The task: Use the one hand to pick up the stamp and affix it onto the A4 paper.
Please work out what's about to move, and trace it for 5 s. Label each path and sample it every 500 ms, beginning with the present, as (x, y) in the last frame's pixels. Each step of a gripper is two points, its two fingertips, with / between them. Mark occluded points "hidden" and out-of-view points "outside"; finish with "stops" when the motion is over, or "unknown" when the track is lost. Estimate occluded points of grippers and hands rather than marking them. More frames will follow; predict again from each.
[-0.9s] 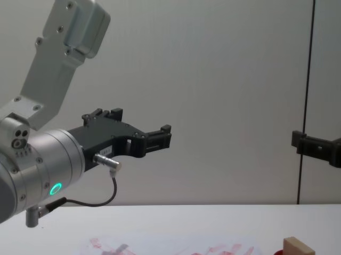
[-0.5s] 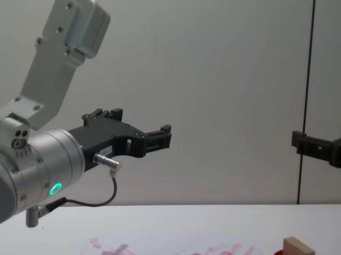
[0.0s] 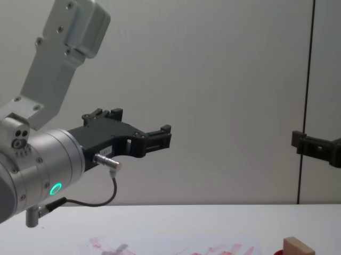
wooden block stamp: (298, 251) (298, 251) (298, 251) (298, 251) hidden (298, 251) (299, 251) (297, 245) (282, 217) (258, 208) (220, 229)
robot's right gripper: (296, 141)/outside (298, 146)/outside (301, 188)/outside (288, 224)/(333, 210) (277, 241)/(320, 225) (275, 253)/(318, 235) (281, 253)/(310, 241) (292, 250)/(302, 246) (286, 231)/(296, 227) (246, 183)/(255, 180) (205, 213)/(214, 209)

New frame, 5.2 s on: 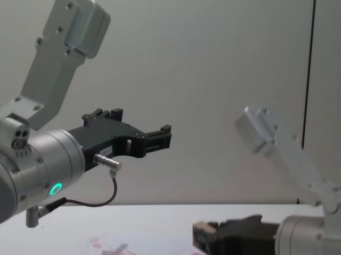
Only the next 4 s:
wooden block stamp: (205, 237) (201, 254) (200, 254) (205, 219) (259, 192) (297, 215) (305, 235) (302, 241) (299, 247)
robot's right gripper: (199, 237)/(208, 232) outside outside (200, 216)/(210, 213) (255, 184)/(265, 182) (292, 212)/(301, 210) (297, 234)/(307, 230) (290, 244)/(300, 239) (277, 251)/(305, 237)

